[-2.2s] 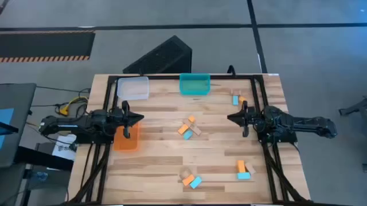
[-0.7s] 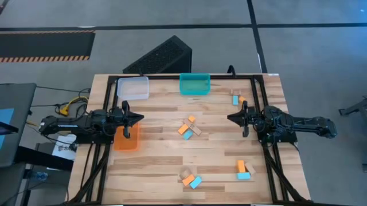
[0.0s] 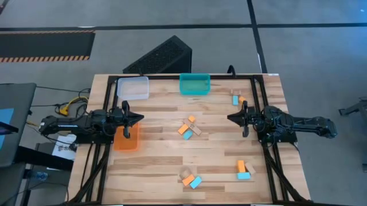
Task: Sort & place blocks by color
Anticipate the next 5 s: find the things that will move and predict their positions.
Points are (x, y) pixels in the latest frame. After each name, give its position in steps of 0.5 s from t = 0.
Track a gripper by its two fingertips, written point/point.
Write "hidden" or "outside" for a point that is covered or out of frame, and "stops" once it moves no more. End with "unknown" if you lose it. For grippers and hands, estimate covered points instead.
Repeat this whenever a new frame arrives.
small orange cube: (242, 100) (242, 100) (242, 100) hidden hidden hidden hidden hidden hidden hidden (197, 84)
robot's left gripper: (144, 117)/(144, 117) (144, 117)/(144, 117) (143, 114)/(143, 114) (142, 102)/(142, 102) (152, 98)/(154, 102) (153, 92)/(158, 102) (153, 91)/(158, 102) (153, 91)/(158, 101) (152, 92)/(157, 102) (151, 89)/(157, 99) (150, 86)/(157, 97)
robot's right gripper: (227, 118)/(227, 116) (227, 118)/(227, 116) (231, 108)/(231, 106) (228, 96)/(229, 94) (227, 103)/(232, 97) (240, 100)/(248, 93) (242, 103)/(249, 95) (241, 104)/(246, 97) (241, 103)/(243, 100) (231, 95)/(233, 91) (195, 85)/(197, 82)

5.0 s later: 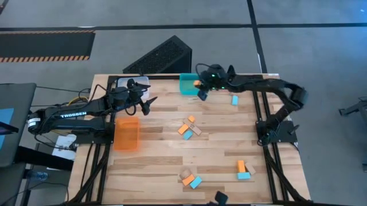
long wooden block: (192, 127) (192, 127) (192, 127) (192, 127) (192, 127) (192, 127) (192, 127) (191, 127) (192, 125) (193, 117) (193, 111)
robot's left gripper: (150, 86)/(157, 97) (151, 89)/(157, 99) (151, 90)/(157, 101) (154, 93)/(158, 104) (166, 104)/(167, 115) (179, 106)/(180, 117) (175, 102)/(176, 113) (170, 99)/(171, 111) (164, 97)/(166, 109) (171, 104)/(173, 109) (176, 106)/(178, 109)
robot's right gripper: (195, 85)/(197, 82) (193, 81)/(197, 78) (194, 82)/(199, 78) (198, 93)/(203, 85) (200, 135)/(201, 126) (197, 136)/(200, 127) (195, 135)/(199, 127) (196, 135)/(200, 129) (197, 132)/(199, 129) (192, 118)/(193, 114) (190, 113)/(191, 109)

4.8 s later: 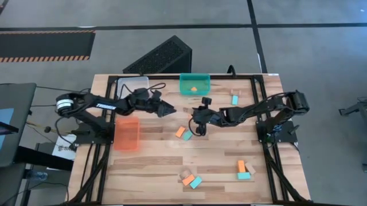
long wooden block: (194, 112) (191, 110) (189, 110) (168, 103) (148, 95) (131, 88) (130, 86) (133, 87) stops
robot's left gripper: (175, 107)/(177, 110) (179, 105)/(180, 108) (179, 107)/(180, 108) (178, 105)/(178, 105) (150, 82)/(151, 82) (135, 83)/(136, 84) (133, 83)/(134, 83) (129, 78)/(135, 81) (146, 87)/(149, 93) (169, 128)/(169, 136) (184, 129)/(184, 137)
robot's right gripper: (192, 114)/(192, 110) (190, 113)/(191, 108) (190, 112)/(190, 108) (191, 114)/(192, 104) (201, 109)/(203, 97) (202, 104)/(204, 93) (202, 104)/(204, 93) (202, 104)/(205, 93) (205, 120)/(207, 109) (209, 141)/(208, 129) (208, 143)/(207, 131)

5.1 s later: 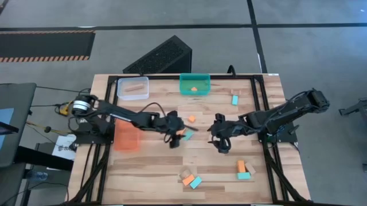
blue block: (188, 136) hidden (188, 135) (188, 135) hidden hidden hidden hidden (128, 132) stops
robot's left gripper: (185, 128)/(186, 135) (188, 128)/(192, 134) (187, 130)/(191, 136) (186, 132)/(190, 138) (188, 133)/(189, 136) (159, 119)/(161, 123) (126, 125)/(129, 128) (124, 126)/(128, 129) (127, 122)/(134, 128) (171, 113)/(173, 123) (182, 119)/(181, 129)
robot's right gripper: (208, 142)/(207, 130) (211, 140)/(211, 129) (212, 140)/(212, 129) (212, 140)/(211, 129) (212, 140)/(211, 129) (212, 140)/(211, 129) (210, 140)/(209, 128) (210, 137)/(209, 126) (209, 137)/(209, 125) (220, 139)/(223, 129) (237, 159)/(246, 154)

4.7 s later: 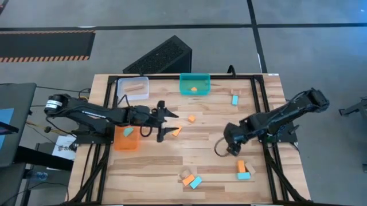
small orange cube: (194, 89) (194, 89) (194, 89) (194, 89) (194, 89) (194, 89) (194, 89) (194, 89) (191, 89) (187, 89) (186, 89)
orange block: (241, 166) (241, 166) (241, 167) (238, 161) (221, 130) (205, 98) (200, 83) stops
robot's left gripper: (179, 117)/(179, 127) (183, 120)/(182, 130) (183, 121)/(181, 131) (183, 121)/(181, 131) (181, 119)/(180, 128) (170, 106)/(173, 115) (169, 104)/(172, 112) (168, 104)/(171, 112) (168, 104)/(170, 113) (166, 106)/(169, 114) (169, 119)/(172, 126)
robot's right gripper: (232, 150)/(238, 142) (239, 163)/(249, 158) (237, 166)/(246, 161) (235, 166)/(242, 162) (225, 148)/(228, 145) (203, 94)/(205, 91) (198, 77)/(200, 75) (198, 83)/(201, 79) (198, 82)/(203, 77) (201, 98)/(205, 92) (205, 125)/(208, 117)

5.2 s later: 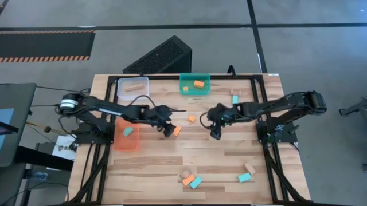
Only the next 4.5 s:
orange block: (177, 130) hidden hidden hidden (185, 96) hidden hidden hidden hidden (192, 89)
robot's left gripper: (172, 120)/(176, 127) (176, 123)/(181, 130) (175, 125)/(180, 132) (176, 128)/(177, 130) (181, 105)/(182, 108) (189, 74)/(191, 76) (197, 75)/(199, 77) (194, 74)/(200, 80) (177, 78)/(181, 86) (168, 92)/(171, 99)
robot's right gripper: (206, 129)/(208, 121) (206, 131)/(208, 123) (205, 131)/(207, 123) (205, 131)/(207, 122) (205, 129)/(207, 121) (205, 129)/(207, 120) (205, 128)/(207, 120) (207, 129)/(208, 120) (213, 129)/(215, 121) (219, 119)/(223, 112)

